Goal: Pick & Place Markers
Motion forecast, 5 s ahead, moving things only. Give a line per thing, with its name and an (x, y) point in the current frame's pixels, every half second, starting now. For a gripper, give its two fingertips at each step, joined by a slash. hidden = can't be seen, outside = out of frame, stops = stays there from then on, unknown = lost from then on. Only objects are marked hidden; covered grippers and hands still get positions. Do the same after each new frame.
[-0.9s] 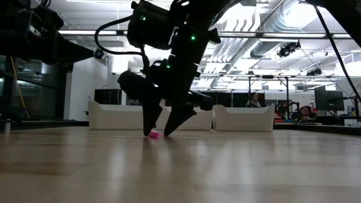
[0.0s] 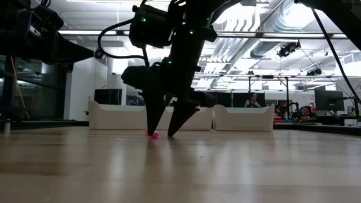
pink marker: (152, 134) (152, 134) (154, 134) (155, 134) (162, 134) (178, 135) (179, 135) (183, 135) (187, 104) (185, 102) (182, 99)
robot's right gripper: (151, 141)/(168, 142) (143, 135)/(160, 135) (153, 153)/(164, 152) (160, 158)/(163, 157) (169, 165)/(170, 164) (189, 147)/(189, 147) (189, 146)/(189, 146) (189, 140)/(189, 140) (187, 106)/(187, 106) (184, 91)/(184, 91) (181, 88)/(181, 88)

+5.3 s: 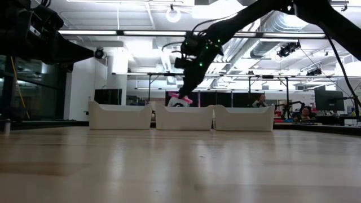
robot's right gripper: (180, 96)/(180, 96) (186, 107)/(186, 107) (186, 108)/(186, 107) (184, 75)/(185, 76) (170, 43)/(172, 49) (184, 58)/(187, 68) (240, 56)/(243, 66) (273, 15)/(267, 27) (282, 34)/(275, 45) (289, 48)/(282, 57) (288, 48)/(282, 57)

